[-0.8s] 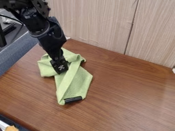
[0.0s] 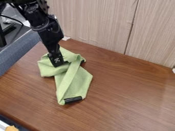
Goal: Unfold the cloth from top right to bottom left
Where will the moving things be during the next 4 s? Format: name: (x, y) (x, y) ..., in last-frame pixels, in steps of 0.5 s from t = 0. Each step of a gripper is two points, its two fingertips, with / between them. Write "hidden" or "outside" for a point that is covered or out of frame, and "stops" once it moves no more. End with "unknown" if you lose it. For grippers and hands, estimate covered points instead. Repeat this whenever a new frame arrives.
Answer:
green cloth: (67, 74) (67, 74) (67, 75) (66, 75) (65, 75) (61, 76) (54, 81) (51, 83) (49, 85)
black robot gripper: (58, 66)/(62, 61) (65, 66)/(67, 61) (67, 66)/(69, 61) (63, 65)/(65, 61) (58, 64)/(61, 61) (42, 79)/(46, 76) (27, 100)/(33, 94) (24, 110)/(31, 104) (30, 103)/(37, 99)

